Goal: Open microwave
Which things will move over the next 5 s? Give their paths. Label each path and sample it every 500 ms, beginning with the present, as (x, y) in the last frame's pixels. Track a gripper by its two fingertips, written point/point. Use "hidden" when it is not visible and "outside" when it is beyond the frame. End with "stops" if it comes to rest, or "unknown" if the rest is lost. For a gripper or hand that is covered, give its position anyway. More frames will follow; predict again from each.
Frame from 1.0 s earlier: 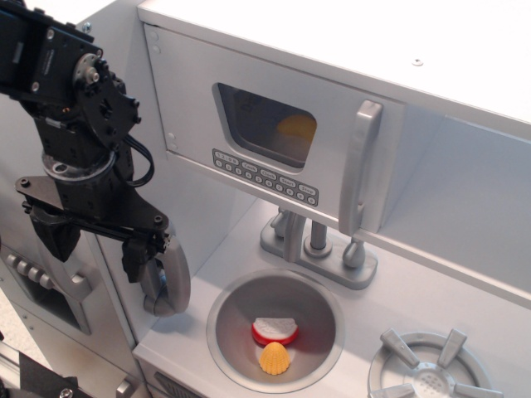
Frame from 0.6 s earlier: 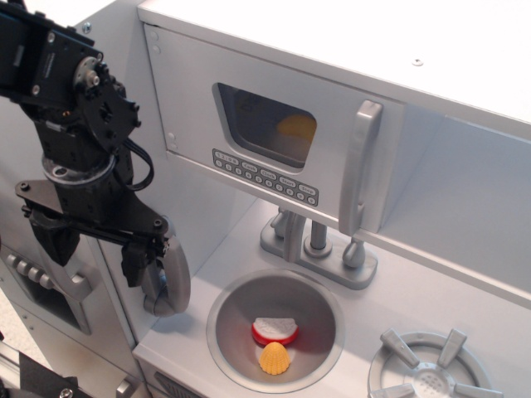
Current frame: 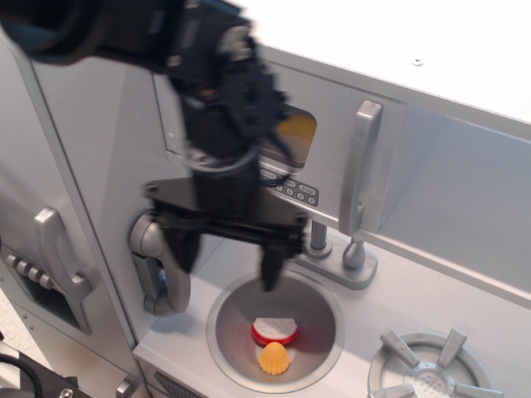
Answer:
white microwave door with gray handle: (269, 129) (269, 129) (269, 129) (269, 129) (269, 129) (266, 136) (259, 151) (259, 151) (259, 151) (259, 151) (250, 158)
black two-finger gripper: (187, 273)/(268, 291) (259, 235)/(342, 248) (295, 192)/(377, 201) (314, 178)/(387, 188) (339, 182)/(377, 188) (326, 195)/(358, 201) (286, 231)/(329, 241) (305, 255)/(399, 287) (439, 247)/(529, 272) (399, 191)/(489, 211) (319, 145)/(401, 161)

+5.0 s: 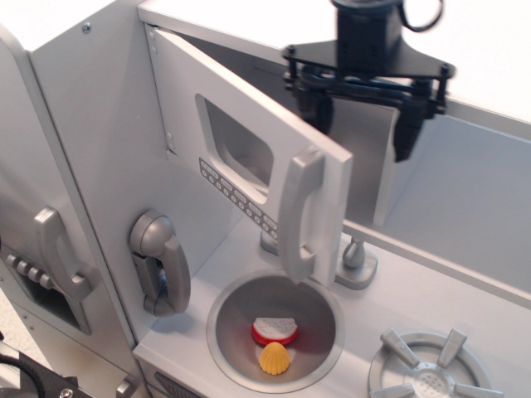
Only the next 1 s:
white microwave door with gray handle: (250, 158) (192, 189) (139, 206)
black two-finger gripper: (319, 145)/(401, 161) (232, 182)/(311, 206) (164, 210)/(240, 240)

